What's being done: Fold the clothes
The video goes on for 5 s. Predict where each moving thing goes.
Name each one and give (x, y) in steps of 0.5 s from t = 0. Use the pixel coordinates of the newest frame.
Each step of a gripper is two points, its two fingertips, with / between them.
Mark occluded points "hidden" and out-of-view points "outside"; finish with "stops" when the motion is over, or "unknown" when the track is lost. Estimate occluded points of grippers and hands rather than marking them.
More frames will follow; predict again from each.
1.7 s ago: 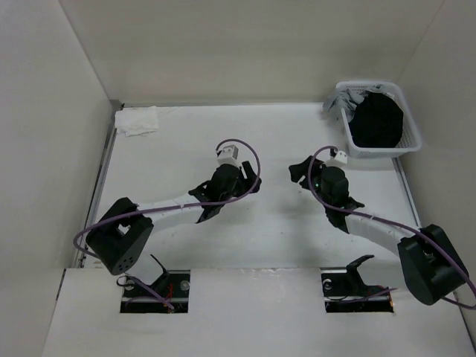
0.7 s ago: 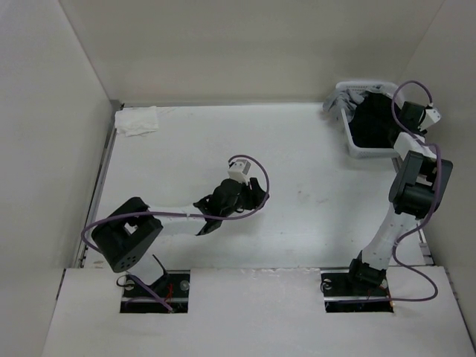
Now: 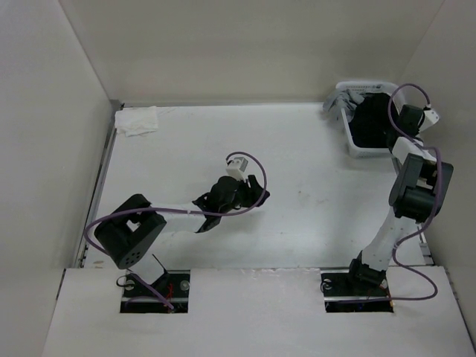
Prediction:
black tank top: (375, 122) (366, 103) (306, 151) (263, 194) (263, 194) (259, 194) (250, 190) (225, 172) (218, 178) (233, 198) (233, 198)
robot's left gripper: (259, 192)/(269, 193) (252, 193)/(262, 193) (198, 172)/(206, 167) (210, 189)/(218, 186) (223, 207)/(234, 206) (233, 208)/(235, 208) (222, 188)/(224, 188) (206, 155)/(208, 154) (164, 116)/(166, 115) (177, 174)/(185, 168) (190, 182)/(201, 175)
robot's right gripper: (395, 133)/(395, 133) (423, 58)/(423, 58) (284, 123)/(293, 127) (290, 179)/(293, 180) (300, 205)/(310, 209) (303, 215)/(312, 219) (292, 216)/(294, 216) (283, 185)/(283, 185) (299, 175)/(299, 175) (292, 190)/(292, 190) (295, 187)/(302, 190)

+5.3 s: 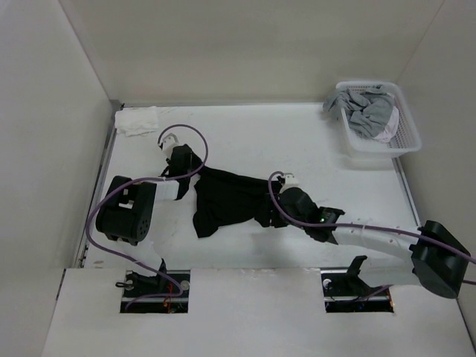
black tank top: (236, 198) (236, 198) (235, 197) (234, 188) (233, 175) (233, 176) (239, 181) (239, 181) (239, 181) (239, 194) (239, 206)
robot's left gripper: (192, 164)/(199, 159) (192, 166)/(197, 163) (197, 165)/(198, 164) (181, 141)/(182, 140) (148, 129)/(149, 128) (167, 153)/(168, 152) (181, 187)/(182, 185) (183, 181)/(184, 179) (188, 171)/(189, 169) (179, 184)/(180, 182) (189, 184)/(189, 182)
robot's right gripper: (255, 216)/(268, 215) (224, 223)/(236, 219) (213, 226)/(214, 225) (245, 184)/(245, 184) (301, 154)/(301, 154) (272, 150)/(272, 150) (270, 152)/(272, 154) (261, 213)/(273, 215) (274, 197)/(274, 197) (281, 235)/(292, 233) (266, 233)/(275, 234)

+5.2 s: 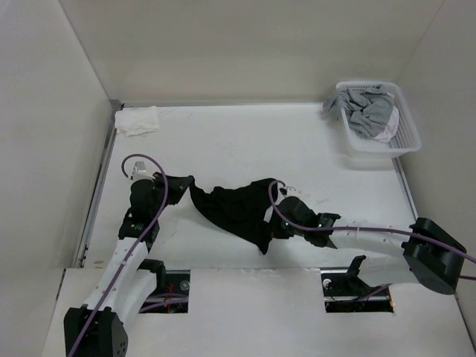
black tank top: (239, 210) (228, 187) (221, 164) (236, 150) (244, 183) (247, 184) (247, 184) (247, 184) (247, 184) (246, 180) (244, 174)
robot's left gripper: (190, 179)/(191, 177) (161, 107)/(161, 106) (147, 104)/(147, 103) (193, 88)/(193, 86) (170, 138)/(172, 128) (188, 186)/(194, 181) (184, 228)/(192, 224) (182, 234)/(191, 229) (191, 229)/(194, 227) (185, 194)/(187, 193) (178, 184)/(180, 183)
robot's right gripper: (264, 231)/(264, 231) (305, 130)/(305, 130) (290, 118)/(290, 118) (265, 138)/(265, 138) (223, 230)/(237, 223) (282, 210)/(291, 212) (287, 207)/(296, 209) (281, 204)/(289, 206) (277, 205)/(284, 207) (281, 207)/(290, 210) (281, 208)/(283, 208)

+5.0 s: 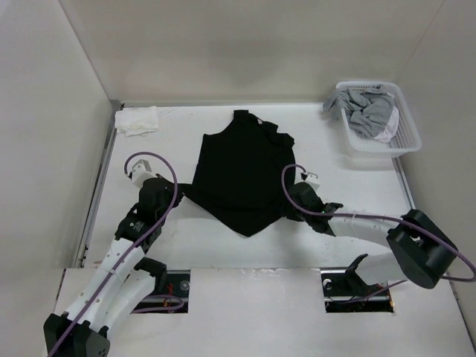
black tank top: (244, 174) (242, 177) (244, 180) (245, 184) (245, 186) (245, 186) (245, 186) (243, 181) (239, 171) (234, 164) (231, 142)
robot's left gripper: (178, 186)/(180, 185) (172, 169)/(174, 168) (174, 171)/(176, 170) (179, 186)/(180, 184) (186, 189)/(188, 188) (188, 188)/(189, 187) (189, 188)/(190, 187) (186, 174)/(187, 173) (113, 114)/(114, 114) (132, 83)/(134, 82) (147, 58)/(148, 56)
robot's right gripper: (279, 208)/(287, 210) (283, 210)/(283, 210) (280, 209)/(280, 209) (280, 200)/(280, 200) (272, 235)/(281, 236) (272, 238)/(279, 238) (273, 237)/(273, 237) (294, 203)/(294, 203) (391, 108)/(391, 108) (336, 70)/(336, 70) (315, 31)/(315, 31)

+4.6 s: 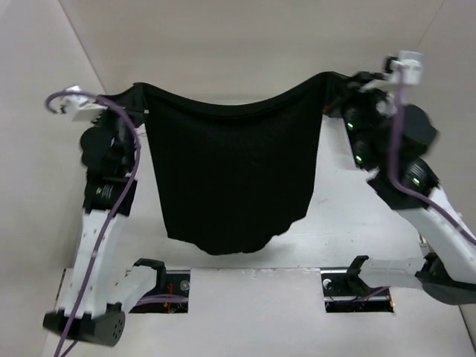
black tank top: (234, 168) (231, 138) (228, 107) (226, 124) (225, 154) (224, 167) (224, 154) stops
robot's left gripper: (137, 85)/(138, 83) (143, 53)/(144, 51) (118, 59)/(120, 58) (151, 178)/(152, 177) (157, 189)/(158, 188) (158, 145)/(159, 143) (163, 125)/(168, 118) (163, 183)/(167, 176) (169, 189)/(170, 183) (169, 185)/(169, 183) (167, 184)/(168, 182)
robot's right gripper: (330, 70)/(330, 70) (317, 25)/(317, 25) (332, 48)/(332, 48) (288, 199)/(288, 199) (283, 217)/(283, 217) (286, 131)/(286, 131) (274, 112)/(280, 116) (280, 161)/(280, 161) (282, 176)/(282, 176) (281, 182)/(287, 185) (280, 184)/(285, 187)

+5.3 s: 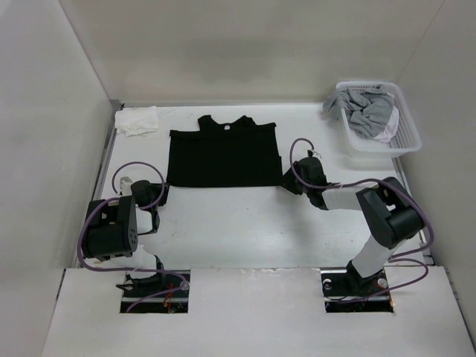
black tank top: (225, 155) (233, 160) (270, 186) (280, 194) (280, 196) (280, 196) (280, 196) (280, 196) (265, 196) (247, 200) (245, 213)
robot's left gripper: (167, 184)/(168, 182) (166, 174)/(166, 173) (163, 163)/(165, 161) (205, 217)/(213, 213) (221, 202)/(228, 200) (224, 201)/(229, 199) (222, 203)/(227, 201) (228, 201)/(229, 200) (211, 186)/(212, 186) (149, 147)/(151, 146) (136, 163)/(137, 162)
robot's right gripper: (278, 181)/(282, 183) (286, 181)/(286, 181) (306, 166)/(306, 166) (304, 204)/(304, 204) (301, 204)/(301, 204) (301, 204)/(301, 204) (300, 203)/(300, 203) (300, 203)/(300, 203) (301, 201)/(301, 201) (341, 170)/(341, 170) (319, 176)/(319, 176)

